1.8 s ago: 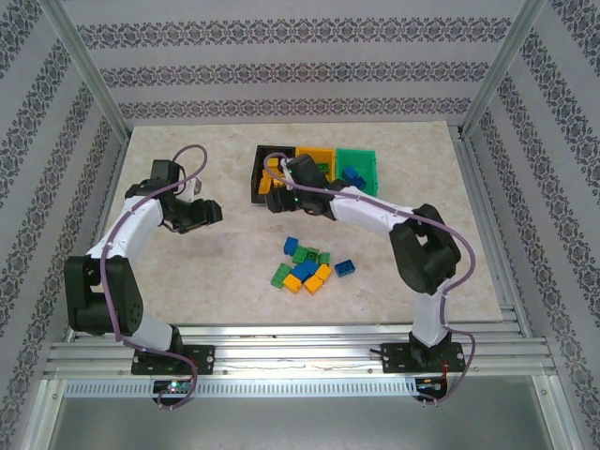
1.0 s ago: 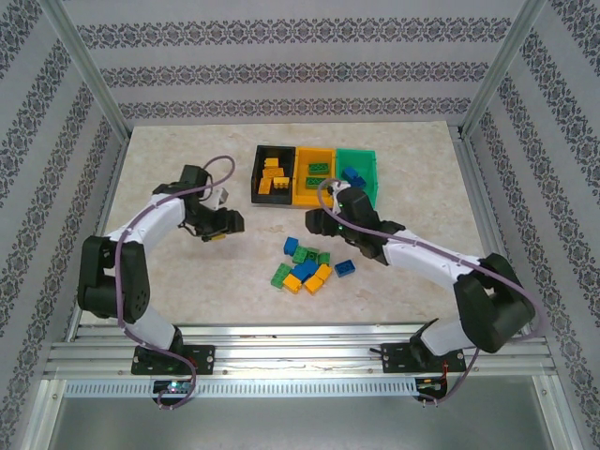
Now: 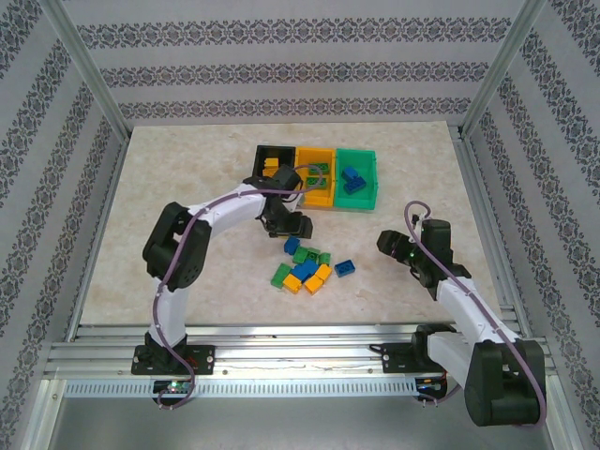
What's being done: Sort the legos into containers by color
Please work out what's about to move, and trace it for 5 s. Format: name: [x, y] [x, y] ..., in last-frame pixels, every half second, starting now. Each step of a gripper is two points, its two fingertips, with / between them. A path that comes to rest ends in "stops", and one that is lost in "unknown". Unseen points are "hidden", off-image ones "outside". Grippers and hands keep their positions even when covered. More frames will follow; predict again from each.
blue square lego brick: [291, 246] [293, 245] [311, 218] [350, 189] [361, 191] stops
blue rectangular lego brick: [344, 268] [344, 268] [344, 268] [344, 268] [344, 268] [344, 268] [340, 269] [337, 273] [344, 276] [350, 270] [353, 242]
orange square lego brick: [323, 273] [323, 273] [323, 273] [323, 273] [323, 273] [323, 273] [319, 270] [312, 266] stops
blue square lego brick: [310, 267] [310, 267] [310, 267] [310, 267] [310, 267] [310, 267] [306, 265] [298, 261] stops
robot's left gripper: [289, 237]/[306, 237] [289, 243]/[299, 244] [308, 215]/[317, 215] [344, 171]/[355, 169] [330, 184]/[348, 182] [296, 210]/[313, 209] [279, 224]/[296, 223] [277, 230]/[295, 229] [280, 231]/[296, 228] [278, 233]/[294, 230] [274, 232]/[291, 230]
robot's right gripper: [382, 237]/[400, 245] [381, 236]/[398, 243] [381, 235]/[398, 242] [381, 235]/[398, 242] [378, 238]/[395, 245] [351, 245]/[368, 250] [332, 269]/[353, 268] [328, 268]/[347, 265] [333, 269]/[356, 267] [340, 273]/[351, 271] [350, 232]/[358, 233]

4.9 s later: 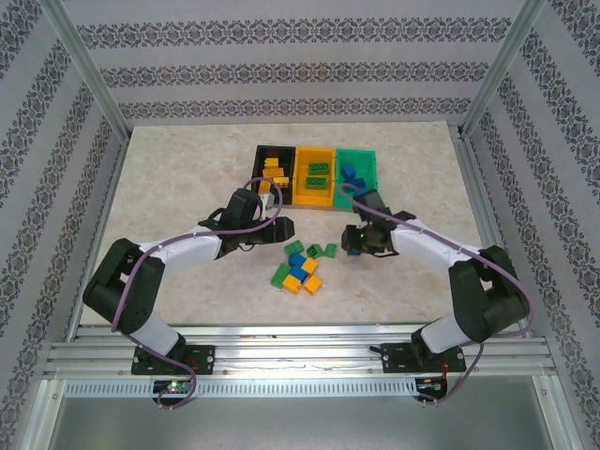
blue rectangular lego brick: [353, 247] [352, 226] [351, 205] [350, 192] stops
green square lego brick: [294, 247] [294, 247] [294, 247] [294, 247] [294, 247] [294, 247] hidden hidden [319, 183] [323, 188] [324, 189]
robot's left gripper: [275, 231]/[292, 229] [271, 231]/[288, 228] [265, 237]/[283, 235] [284, 254]/[302, 258] [282, 253]/[301, 260] [288, 237]/[308, 244] [285, 247]/[301, 252] [291, 234]/[299, 237] [301, 177]/[318, 180] [282, 205]/[301, 210] [270, 229]/[289, 232]
robot's right gripper: [346, 244]/[355, 245] [348, 173]/[360, 177] [349, 187]/[363, 191] [356, 217]/[371, 220] [356, 220]/[372, 223] [357, 219]/[373, 223] [359, 223]/[375, 227] [356, 225]/[373, 228] [344, 238]/[361, 240] [325, 250]/[343, 249] [328, 246]/[336, 246]

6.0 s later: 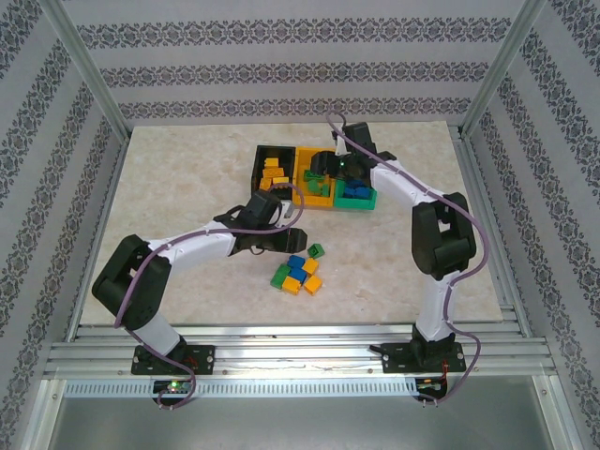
green square lego brick: [316, 250] [316, 250] [316, 250] [316, 250] hidden hidden hidden [319, 176] [314, 182] stops
robot's left gripper: [287, 241]/[304, 243] [291, 243]/[308, 246] [303, 236]/[319, 242] [308, 247]/[323, 258] [307, 249]/[318, 258] [313, 246]/[319, 250] [302, 205]/[308, 207] [305, 171]/[322, 173] [277, 202]/[294, 205] [258, 233]/[275, 233] [256, 228]/[274, 227]
robot's right gripper: [313, 166]/[328, 169] [330, 202]/[347, 205] [366, 231]/[385, 234] [375, 240]/[394, 245] [375, 238]/[393, 243] [374, 239]/[393, 244] [374, 238]/[393, 243] [374, 240]/[393, 245] [373, 241]/[391, 246] [326, 255]/[344, 254] [296, 283]/[313, 273]

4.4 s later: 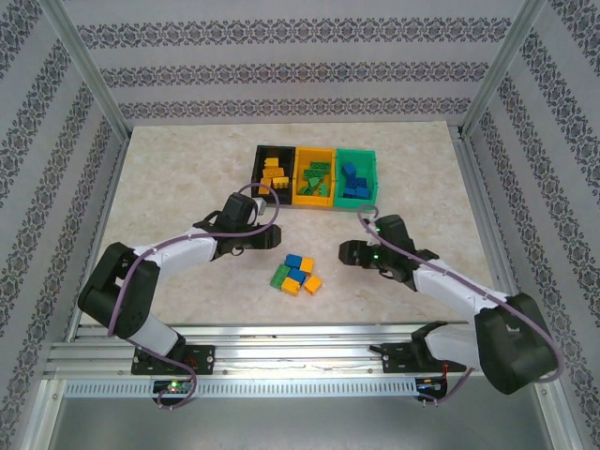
orange square lego brick: [313, 284] [313, 284] hidden hidden hidden hidden hidden [277, 188] stops
robot's left gripper: [260, 235]/[277, 235] [256, 228]/[273, 227] [257, 226]/[274, 225] [257, 225]/[274, 223] [249, 230]/[266, 228] [240, 237]/[256, 233] [241, 240]/[257, 237] [248, 244]/[262, 242] [263, 257]/[278, 257] [284, 264]/[299, 268] [284, 278]/[299, 284]
robot's right gripper: [342, 251]/[359, 252] [295, 279]/[312, 270] [305, 288]/[322, 276] [305, 290]/[316, 282] [300, 268]/[311, 262] [276, 210]/[287, 207] [268, 169]/[285, 167] [289, 201]/[306, 199] [304, 226]/[321, 225] [330, 234]/[349, 233] [342, 235]/[362, 234]

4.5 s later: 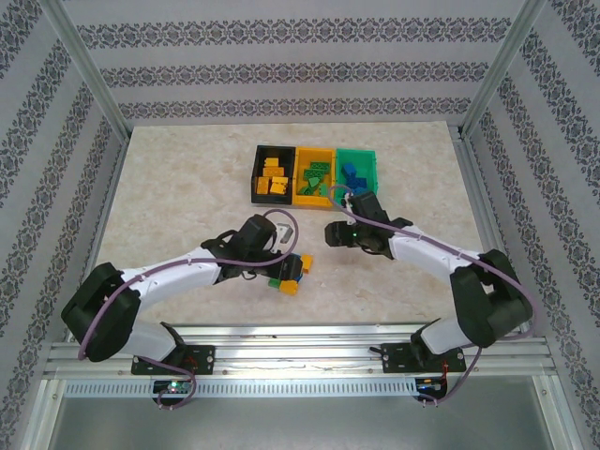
orange square lego brick: [289, 286] [289, 286] [289, 286] [289, 286] hidden hidden hidden hidden hidden hidden [282, 168]
robot's left gripper: [284, 264]/[299, 268] [284, 278]/[299, 283] [281, 273]/[297, 280] [285, 280]/[300, 287] [293, 285]/[308, 293] [296, 288]/[307, 295] [310, 281]/[321, 288] [307, 250]/[318, 255] [267, 194]/[279, 195] [262, 166]/[277, 166] [251, 190]/[268, 190]
robot's right gripper: [330, 234]/[348, 233] [342, 235]/[361, 234] [347, 238]/[368, 238] [348, 239]/[368, 239] [348, 237]/[368, 237] [348, 238]/[369, 238] [349, 237]/[369, 237] [368, 239]/[389, 242] [373, 244]/[394, 249] [371, 245]/[391, 248] [357, 250]/[377, 251]

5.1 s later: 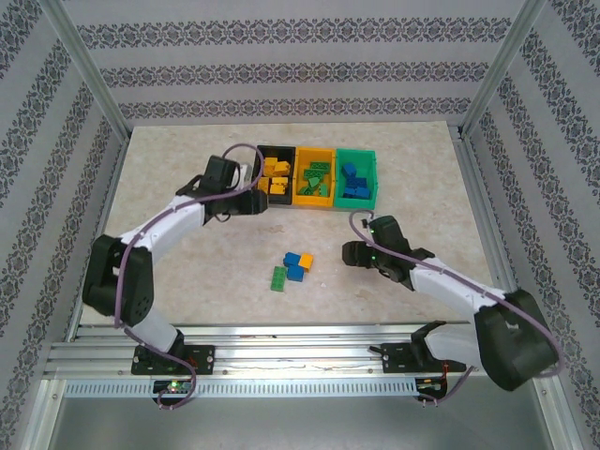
orange square lego brick: [306, 263] [311, 264] [316, 265] [322, 266] hidden hidden hidden hidden [265, 185] stops
robot's left gripper: [247, 203]/[263, 202] [241, 230]/[256, 228] [243, 229]/[259, 227] [246, 231]/[261, 229] [246, 231]/[261, 228] [244, 231]/[259, 229] [237, 230]/[252, 228] [236, 238]/[251, 236] [254, 259]/[269, 258] [269, 280]/[284, 284] [268, 280]/[283, 285]
robot's right gripper: [347, 251]/[367, 250] [296, 254]/[315, 249] [317, 256]/[337, 252] [318, 256]/[339, 253] [313, 267]/[329, 263] [296, 238]/[309, 236] [274, 182]/[287, 182] [270, 166]/[286, 168] [302, 208]/[320, 207] [346, 227]/[364, 230] [378, 241]/[397, 248]

